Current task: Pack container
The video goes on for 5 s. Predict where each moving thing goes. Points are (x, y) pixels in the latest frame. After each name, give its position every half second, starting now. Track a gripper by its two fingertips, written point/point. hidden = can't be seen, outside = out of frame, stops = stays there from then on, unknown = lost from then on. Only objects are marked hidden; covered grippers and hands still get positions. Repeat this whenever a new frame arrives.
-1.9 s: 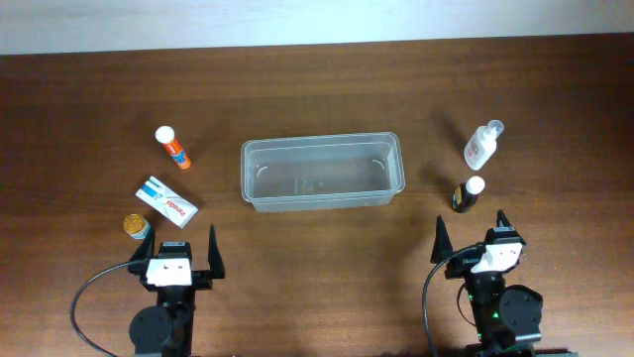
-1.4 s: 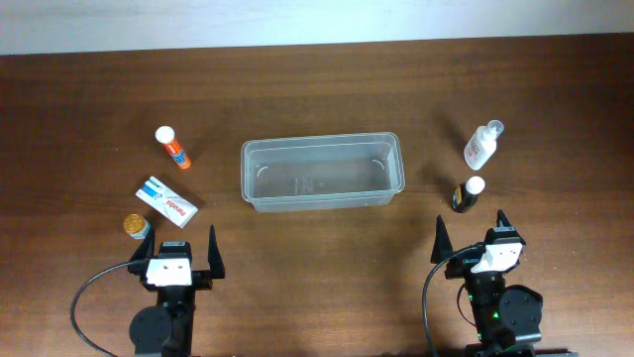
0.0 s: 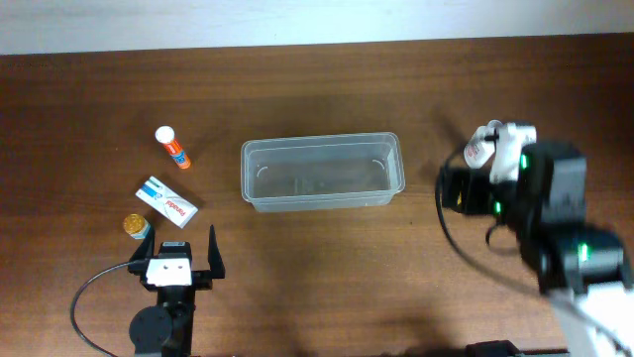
white squeeze bottle with clear cap: (481, 146) hidden (481, 146) (481, 146) (481, 146) (481, 146) (481, 146) (481, 146) (485, 136) (464, 122) (410, 131)
robot's right gripper: (443, 171)/(497, 170) (442, 142)/(492, 145) (471, 122)/(519, 126) (461, 126)/(504, 128) (459, 131)/(497, 133) (470, 135)/(504, 137) (470, 138)/(496, 140) (477, 138)/(486, 139) (478, 140)/(488, 141) (461, 102)/(472, 101) (403, 120)/(414, 119)

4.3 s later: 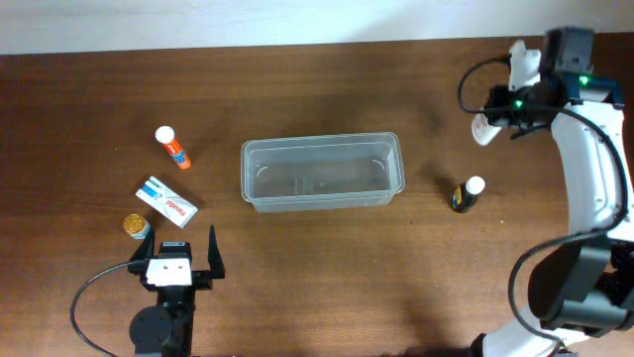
white squeeze bottle with clear cap: (489, 121) (426, 124) (392, 138) (382, 140) (377, 154) stops
robot's right gripper: (485, 110)/(495, 110) (420, 112)/(430, 111) (382, 127)/(393, 126) (366, 127)/(377, 124) (365, 142)/(375, 141) (368, 147)/(379, 147) (368, 150)/(379, 150) (363, 148)/(384, 149) (367, 148)/(387, 149) (371, 142)/(391, 141) (372, 126)/(397, 124)

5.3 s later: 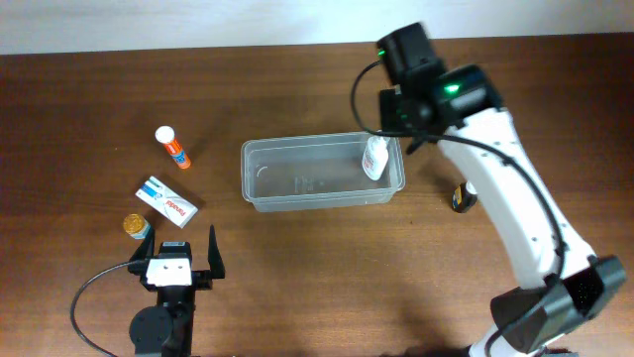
dark bottle with white cap: (468, 194) (468, 194) (468, 194) (467, 194) (466, 194) (466, 197) (468, 196) (473, 188) (461, 182) (437, 177) (408, 168)
robot's right gripper: (394, 113)/(428, 111) (478, 133)/(515, 142) (458, 173)/(489, 178) (450, 191)/(478, 196) (458, 187)/(469, 189) (459, 189)/(468, 191) (463, 182)/(472, 184) (466, 181)/(475, 182) (462, 168)/(472, 169) (429, 167)/(439, 167) (400, 157)/(410, 156)

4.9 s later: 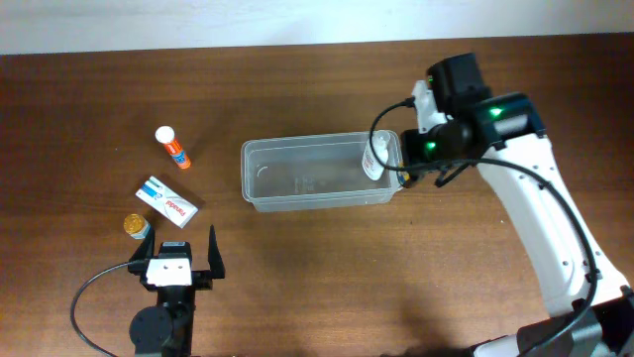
dark bottle with white cap: (412, 171) (395, 162) (378, 164) (374, 169) (372, 174) (369, 178) stops
robot's right gripper: (406, 160)/(416, 159) (390, 150)/(401, 148) (371, 155)/(380, 153) (365, 162)/(375, 160) (364, 168)/(373, 166) (363, 171)/(372, 170) (360, 171)/(376, 170) (362, 163)/(383, 161) (389, 124)/(426, 124) (486, 101)/(535, 119) (511, 105)/(559, 127)

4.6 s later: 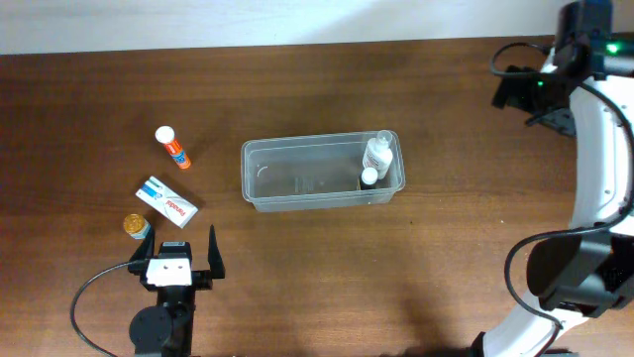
robot's left gripper: (154, 228)/(209, 227) (154, 228)/(209, 227) (154, 228)/(209, 227) (154, 227)/(210, 226) (158, 222)/(216, 227) (156, 185)/(213, 192) (159, 164)/(210, 165) (135, 132)/(186, 128) (141, 139)/(190, 135) (130, 194)/(179, 179) (111, 236)/(158, 211)
robot's right gripper: (499, 103)/(547, 123) (511, 105)/(559, 127) stops

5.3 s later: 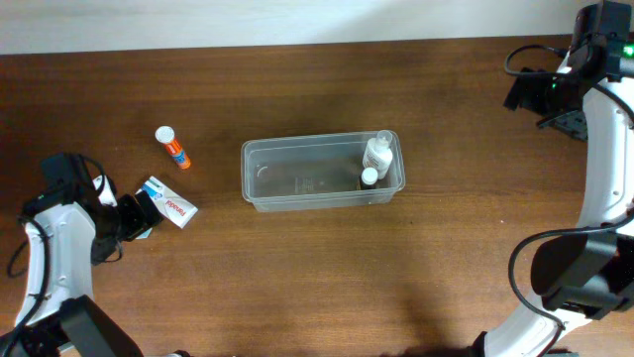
small jar with gold lid: (137, 226) (137, 226) (137, 226) (137, 229) (137, 236) (130, 188) hidden hidden (275, 174) (276, 178) (276, 181)
robot's left gripper: (116, 246)/(158, 218) (114, 247)/(151, 216) (122, 248)/(154, 219) (131, 238)/(147, 223) (133, 243)/(147, 231) (121, 193)/(139, 184) (224, 125)/(244, 128) (266, 142)/(284, 148) (269, 167)/(286, 172) (271, 176)/(287, 180) (270, 175)/(289, 180)

